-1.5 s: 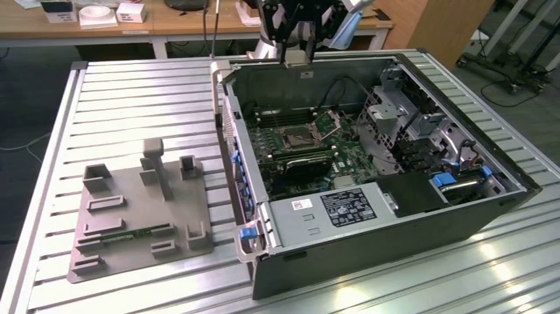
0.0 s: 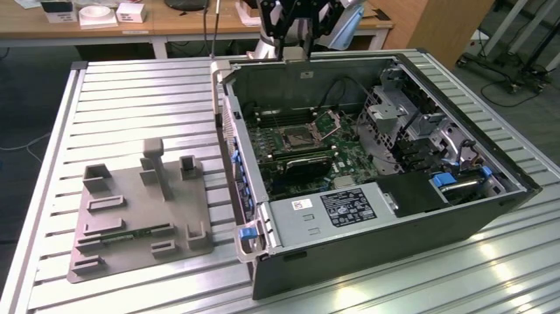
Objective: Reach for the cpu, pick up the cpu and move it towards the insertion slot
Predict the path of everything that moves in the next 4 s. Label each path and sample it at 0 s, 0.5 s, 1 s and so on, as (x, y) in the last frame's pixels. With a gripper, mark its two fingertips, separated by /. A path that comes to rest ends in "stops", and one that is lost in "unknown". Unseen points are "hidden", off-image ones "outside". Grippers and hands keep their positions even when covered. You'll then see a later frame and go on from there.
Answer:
silver square CPU: (294, 55) (293, 53) (292, 52) (291, 51) (291, 51) (290, 49) (295, 48) (302, 47) (305, 48)
gripper: (322, 90)/(299, 92) (320, 87)/(298, 89) (319, 86)/(297, 87) (319, 85)/(296, 87) (319, 85)/(296, 87) (318, 83)/(295, 85) (320, 81)/(298, 82) (329, 80)/(308, 82) (333, 80)/(311, 82)

